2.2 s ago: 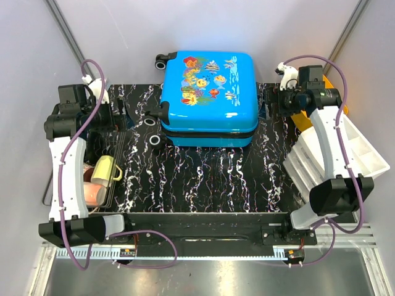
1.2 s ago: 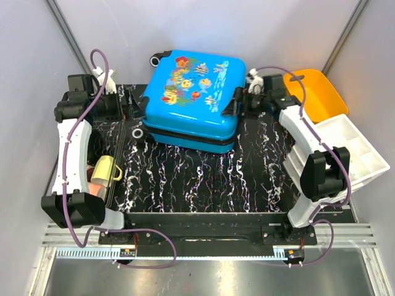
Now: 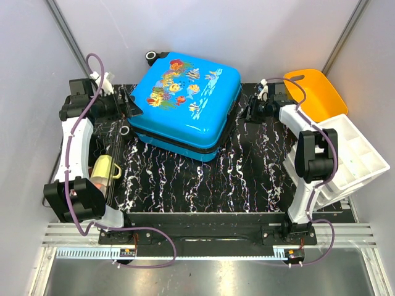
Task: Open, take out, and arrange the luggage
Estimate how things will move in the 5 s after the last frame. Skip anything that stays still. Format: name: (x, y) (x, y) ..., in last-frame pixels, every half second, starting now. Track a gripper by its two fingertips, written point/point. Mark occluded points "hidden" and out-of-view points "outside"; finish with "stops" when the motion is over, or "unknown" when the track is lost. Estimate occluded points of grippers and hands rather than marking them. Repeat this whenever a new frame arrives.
blue fish-print suitcase: (184, 107) (187, 109) (190, 111) (193, 113) (198, 112) (201, 111) (198, 113) (193, 116) (191, 115) stops
robot's left gripper: (128, 115)/(142, 112) (129, 121)/(143, 117) (129, 129)/(143, 124) (133, 130)/(145, 124) (135, 117)/(146, 111) (131, 109)/(144, 105) (134, 128)/(148, 123) (133, 110)/(147, 105) (133, 86)/(148, 84) (134, 99)/(148, 98) (140, 87)/(150, 83)
robot's right gripper: (239, 119)/(245, 121) (233, 118)/(237, 121) (238, 122)/(238, 122) (244, 137)/(244, 137) (245, 121)/(260, 120) (266, 70)/(281, 72) (251, 92)/(260, 92) (243, 130)/(251, 128) (226, 146)/(235, 142) (248, 117)/(260, 114) (249, 123)/(257, 120)

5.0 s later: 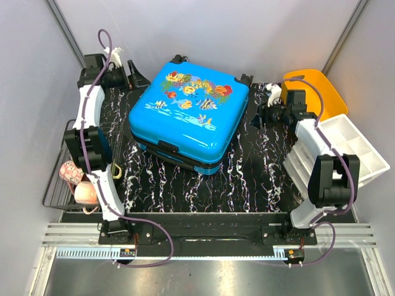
blue fish-print suitcase: (189, 116) (194, 117) (197, 118) (193, 116) (189, 114) (185, 112) stops
robot's left gripper: (140, 87)/(151, 83) (166, 83)/(171, 81) (134, 75)/(147, 73) (123, 97)/(140, 95) (126, 92)/(143, 94) (135, 108)/(149, 110) (135, 108)/(149, 110) (136, 115)/(149, 115) (133, 117)/(146, 116) (130, 124)/(141, 119) (130, 120)/(140, 115)
robot's right gripper: (249, 124)/(256, 120) (240, 151)/(246, 144) (221, 159)/(226, 152) (191, 157)/(200, 144) (233, 144)/(247, 134) (229, 154)/(238, 146) (225, 143)/(231, 139) (227, 141)/(227, 141) (232, 139)/(232, 139) (242, 132)/(242, 132) (243, 124)/(243, 124)

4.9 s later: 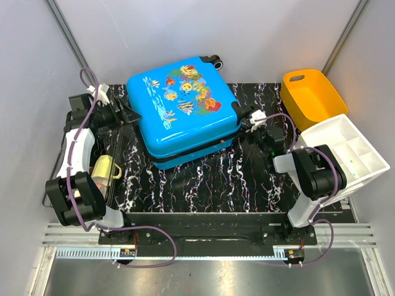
blue fish-print suitcase: (185, 112) (185, 112) (185, 112) (185, 112) (185, 112) (185, 112) (185, 112) (187, 113) (196, 116) stops
robot's left gripper: (130, 121)/(140, 116) (131, 116)/(140, 111) (131, 115)/(140, 110) (122, 107)/(134, 103) (129, 123)/(140, 119) (135, 129)/(144, 125) (136, 135)/(146, 130) (138, 123)/(144, 119) (151, 93)/(157, 91) (131, 100)/(141, 98) (142, 132)/(150, 129)
robot's right gripper: (243, 125)/(243, 125) (239, 115)/(239, 115) (239, 123)/(248, 117) (242, 124)/(257, 107) (255, 117)/(260, 95) (255, 119)/(255, 98) (247, 118)/(244, 101) (247, 121)/(245, 111) (241, 159)/(241, 148) (250, 130)/(256, 123) (235, 148)/(239, 144)

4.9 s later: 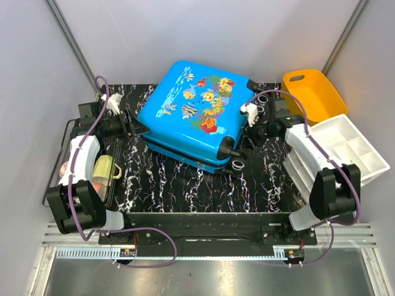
blue fish-print suitcase: (197, 118) (195, 116) (193, 113) (193, 113) (193, 113) (193, 113) (193, 113) (193, 113) (191, 113) (188, 109) (186, 107)
robot's left gripper: (142, 132)/(150, 129) (139, 121)/(147, 118) (139, 119)/(147, 115) (138, 118)/(146, 114) (136, 118)/(145, 113) (147, 92)/(158, 102) (218, 143)/(209, 165) (225, 149)/(216, 167) (213, 157)/(206, 167) (195, 156)/(188, 166) (185, 152)/(178, 162)
robot's right gripper: (241, 147)/(244, 143) (221, 151)/(227, 143) (221, 162)/(228, 153) (216, 156)/(218, 154) (224, 152)/(224, 152) (229, 141)/(229, 141) (231, 140)/(231, 140) (232, 140)/(232, 140) (238, 135)/(238, 135) (244, 129)/(244, 129) (252, 119)/(252, 119)

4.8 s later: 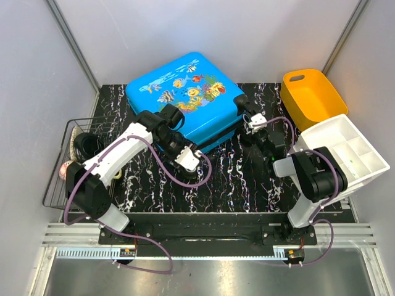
blue fish-print suitcase: (187, 107) (185, 105) (184, 105) (183, 105) (181, 105) (180, 105) (180, 105) (181, 105) (189, 111) (194, 113) (197, 113)
robot's left gripper: (187, 153)/(180, 163) (181, 150)/(174, 160) (178, 149)/(170, 159) (176, 150)/(168, 159) (174, 150)/(166, 159) (158, 127)/(156, 150) (114, 98)/(130, 94) (130, 100)/(140, 92) (149, 88)/(159, 86) (151, 82)/(164, 83) (147, 100)/(160, 110)
robot's right gripper: (250, 123)/(250, 123) (250, 116)/(250, 116) (249, 112)/(249, 112) (244, 104)/(244, 104) (239, 102)/(240, 101) (247, 94)/(260, 87) (231, 78)/(244, 76) (221, 96)/(230, 97) (227, 128)/(237, 126) (225, 148)/(235, 140) (236, 158)/(246, 147)

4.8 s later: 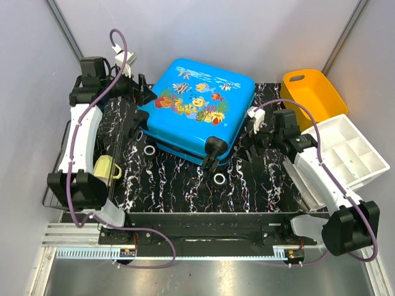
robot's left gripper: (142, 88)/(157, 96) (154, 114)/(166, 124) (154, 117)/(166, 126) (155, 119)/(167, 125) (143, 127)/(159, 132) (131, 131)/(147, 138) (129, 132)/(144, 139) (129, 131)/(143, 138) (129, 121)/(138, 125) (134, 115)/(149, 125) (181, 156)/(191, 169)
robot's right gripper: (235, 154)/(246, 142) (237, 158)/(247, 148) (236, 159)/(249, 147) (233, 156)/(236, 151) (241, 150)/(241, 150) (234, 152)/(234, 152) (233, 154)/(234, 154) (234, 155)/(234, 155) (223, 160)/(223, 160) stops

